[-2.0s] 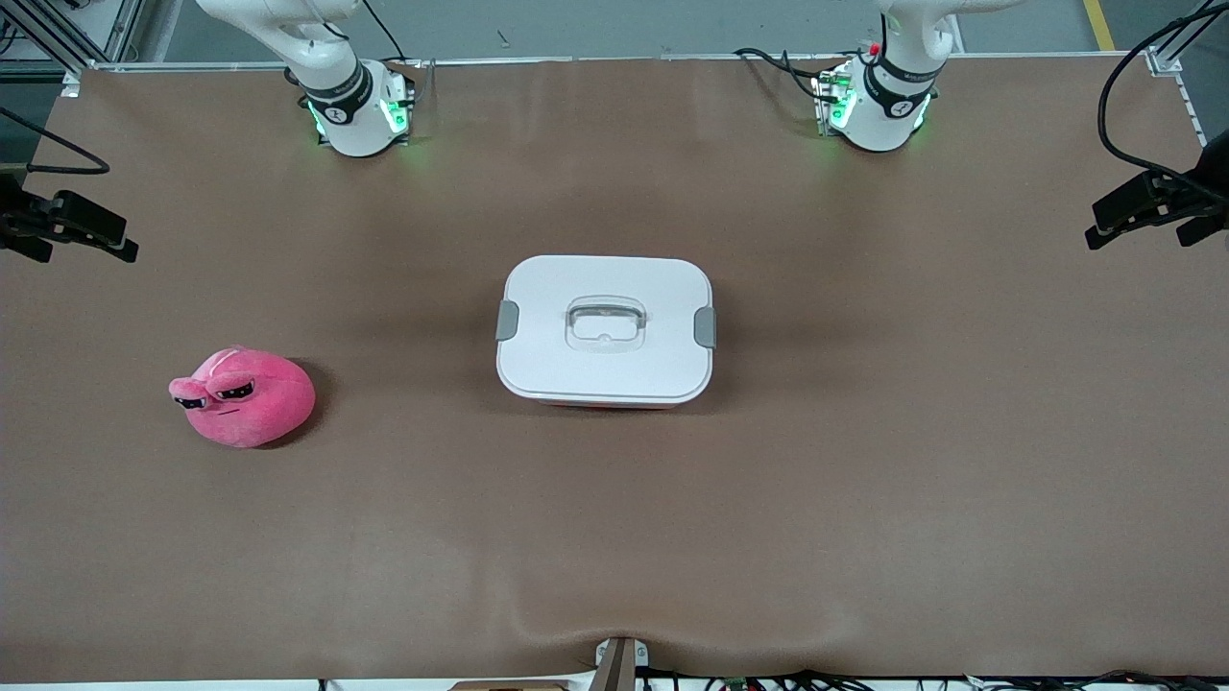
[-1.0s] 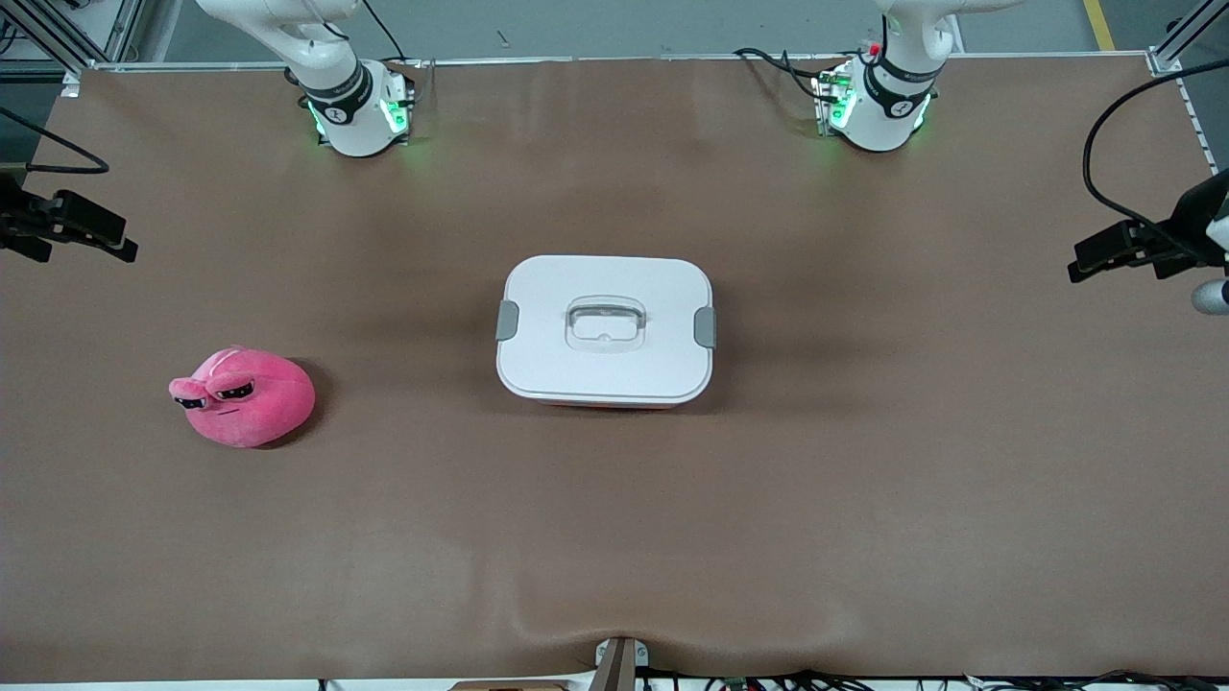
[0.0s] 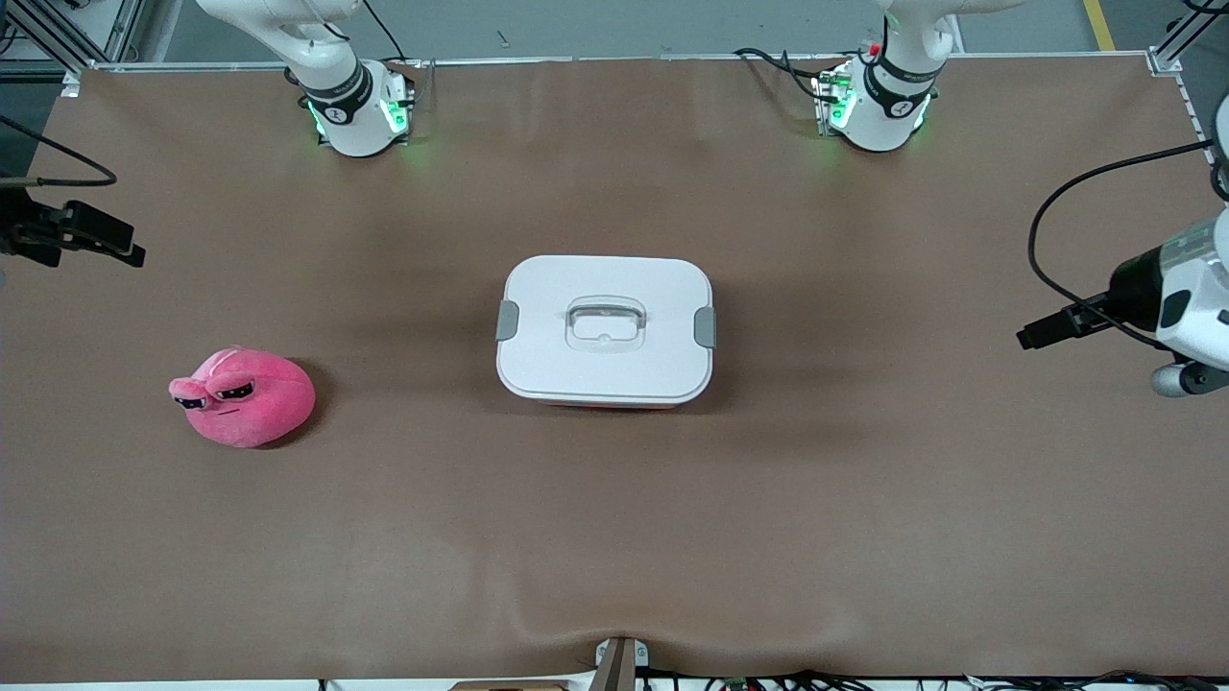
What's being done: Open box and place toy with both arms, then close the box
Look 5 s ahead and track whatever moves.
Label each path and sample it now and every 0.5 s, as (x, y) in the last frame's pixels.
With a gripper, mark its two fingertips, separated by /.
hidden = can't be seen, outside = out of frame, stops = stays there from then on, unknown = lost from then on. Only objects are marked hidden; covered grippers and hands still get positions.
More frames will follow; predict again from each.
robot's left gripper: (1025, 341)/(1089, 319) (943, 361)/(998, 325) (868, 375)/(912, 328) (794, 374)/(820, 316) (726, 367)/(737, 306) (685, 361)/(685, 301) (630, 346)/(628, 292) (607, 326)/(605, 277) (597, 317)/(601, 273) (603, 322)/(607, 279) (605, 333)/(608, 296)
robot's right gripper: (61, 259)/(139, 259) (96, 282)/(169, 282) (128, 309)/(197, 317) (148, 330)/(214, 340) (157, 370)/(213, 389) (194, 360)/(244, 381) (210, 371)/(258, 392) (220, 378)/(255, 394) (227, 386)/(245, 395) (230, 394)/(236, 397) (229, 397)/(235, 399)

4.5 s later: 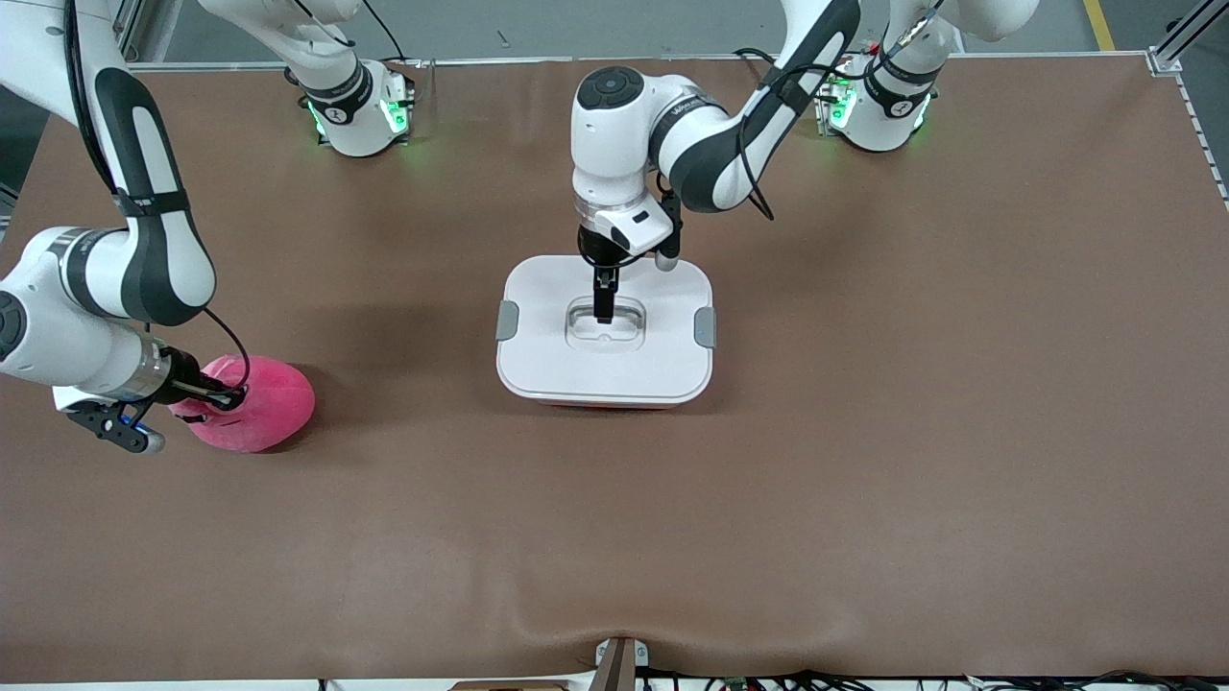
pink plush toy: (246, 403) (246, 413) (251, 426) (268, 428) (284, 423) stops
robot's left gripper: (603, 321)/(607, 278) (606, 333)/(609, 295) (603, 331)/(606, 304) (604, 328)/(605, 310) stops
robot's right gripper: (230, 394)/(236, 397) (230, 396)/(235, 399) (219, 412)/(226, 414) (242, 401)/(250, 402) (254, 395)/(261, 396) stops

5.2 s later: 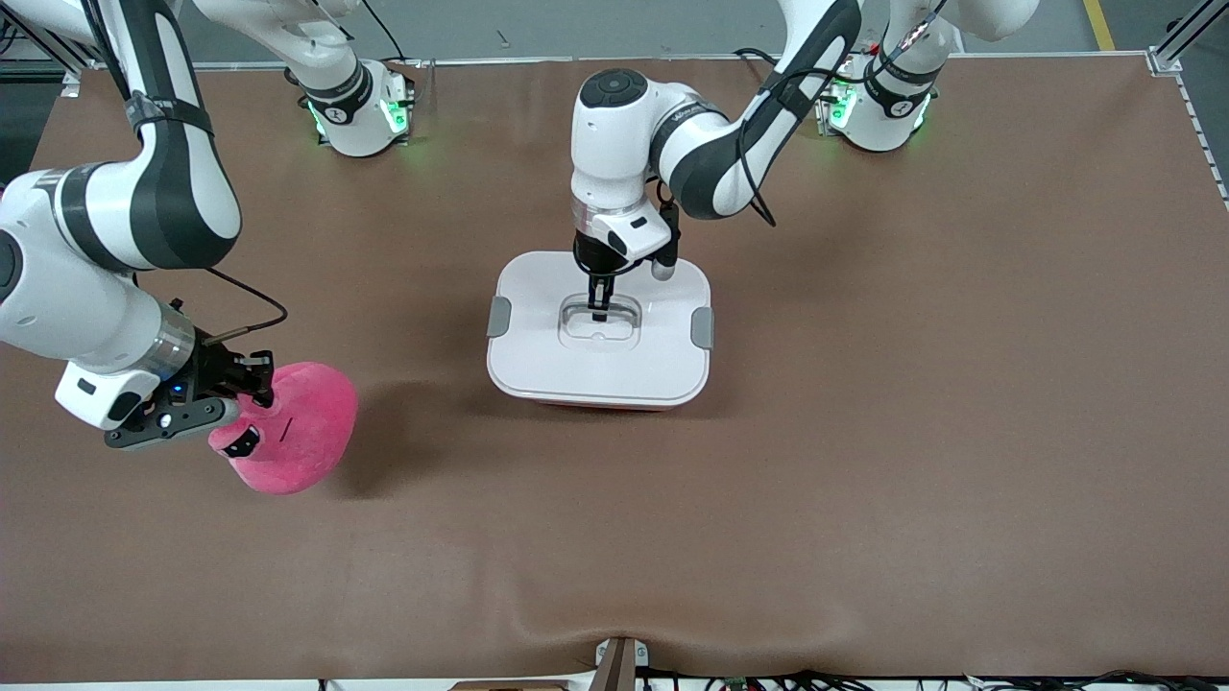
pink plush toy: (288, 428) (337, 428) (418, 390) (498, 352) (564, 321) (559, 324) (554, 328) (557, 334) (566, 341) (577, 345) (600, 347)
white box lid with grey handle: (599, 328) (611, 338) (687, 376) (763, 413) (832, 442) (867, 436) (884, 416) stops
robot's left gripper: (598, 319)/(598, 316) (613, 333)/(613, 329) (695, 383)/(695, 379) (787, 427)/(786, 422) (835, 435)/(833, 431) (875, 430)/(873, 426) (893, 411)/(891, 407) stops
robot's right gripper: (258, 397)/(266, 395) (312, 393)/(320, 389) (403, 367)/(410, 362) (499, 315)/(506, 310) (537, 284)/(543, 281) (540, 283)/(546, 280) (547, 283)/(552, 281) (547, 295)/(552, 292) (559, 311)/(564, 308) (588, 320)/(593, 318) (634, 332)/(640, 330)

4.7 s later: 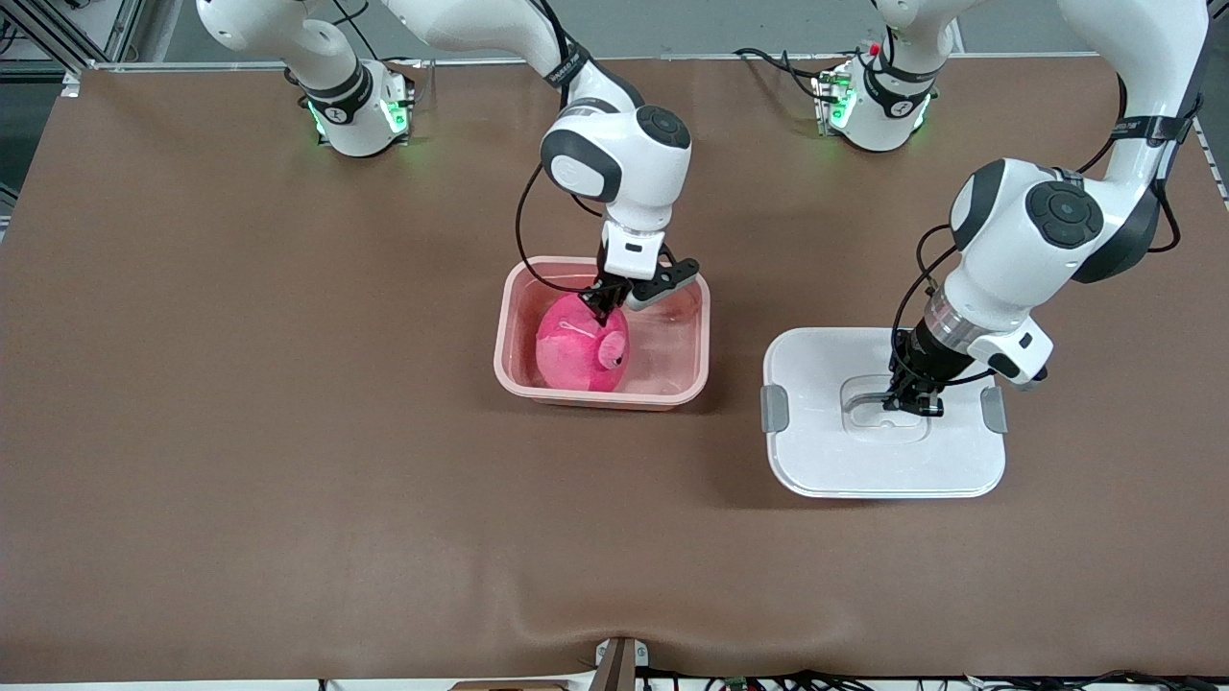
pink plush toy: (582, 345) (609, 347) stops
white box lid with grey handle: (883, 413) (883, 413) (883, 413) (883, 412) (882, 411) (878, 410) (813, 390) (735, 356) (672, 320) (648, 311) (618, 315)
robot's left gripper: (890, 408)/(889, 404) (890, 408)/(889, 404) (890, 408)/(889, 404) (890, 408)/(889, 404) (889, 408)/(888, 404) (887, 407)/(886, 403) (818, 386)/(818, 382) (740, 351)/(741, 347) (677, 314)/(678, 310) (651, 304)/(651, 300) (621, 307)/(621, 303)
robot's right gripper: (603, 322)/(607, 320) (647, 334)/(652, 332) (652, 337)/(669, 331) (643, 341)/(693, 324) (638, 323)/(693, 306) (565, 340)/(628, 330) (445, 367)/(513, 353) (305, 387)/(377, 367) (170, 346)/(247, 333) (113, 290)/(180, 276) (108, 246)/(182, 243)

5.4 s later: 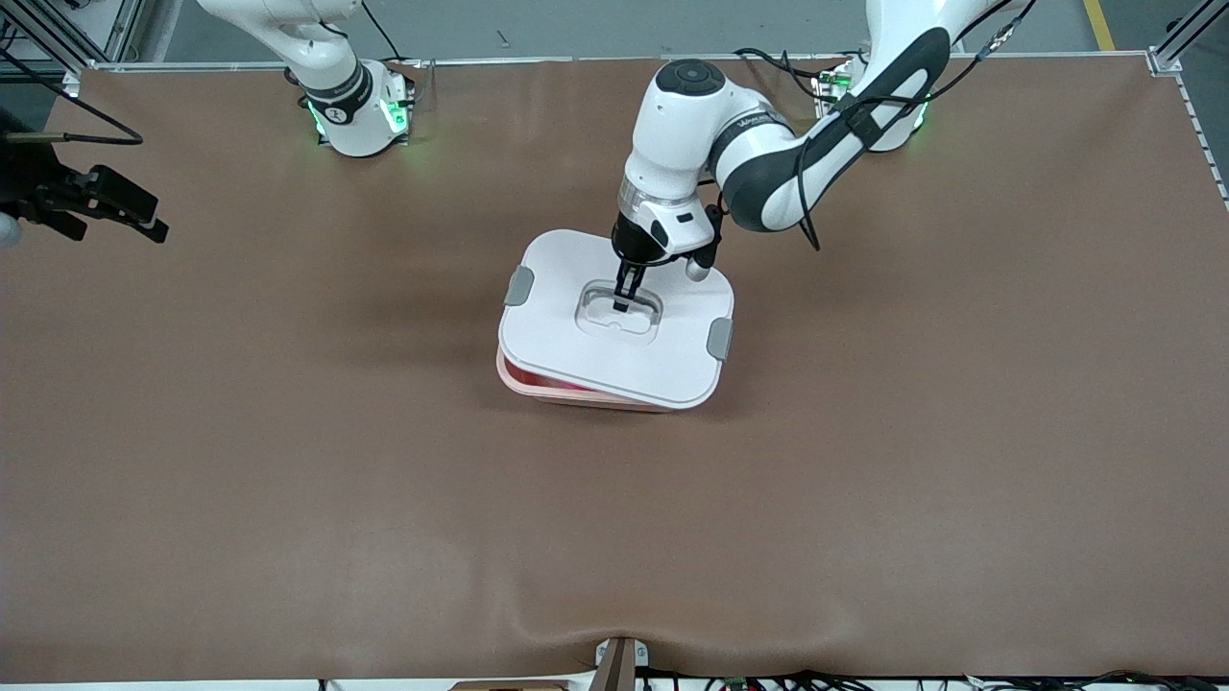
robot's right gripper: (87, 233)/(162, 235) (83, 256)/(161, 253) (99, 259)/(176, 253) (84, 247)/(163, 242) (70, 236)/(150, 233) (73, 237)/(152, 234) (76, 238)/(155, 234) stops

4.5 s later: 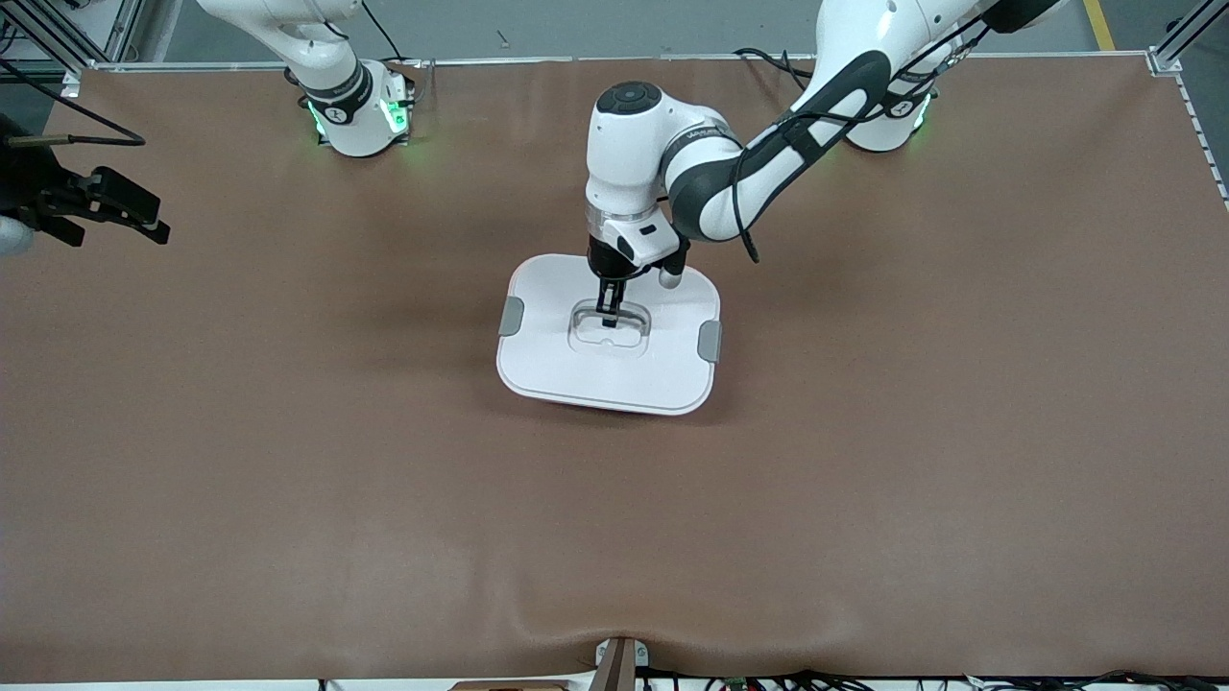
robot's left gripper: (608, 325)/(609, 322) (606, 323)/(607, 320) (605, 324)/(606, 321) (608, 329)/(610, 321) (613, 347)/(620, 308) (642, 346)/(641, 296) (718, 388)/(721, 333) (800, 409)/(818, 351) (875, 426)/(902, 369) (902, 423)/(936, 368) (1019, 392)/(1070, 346)

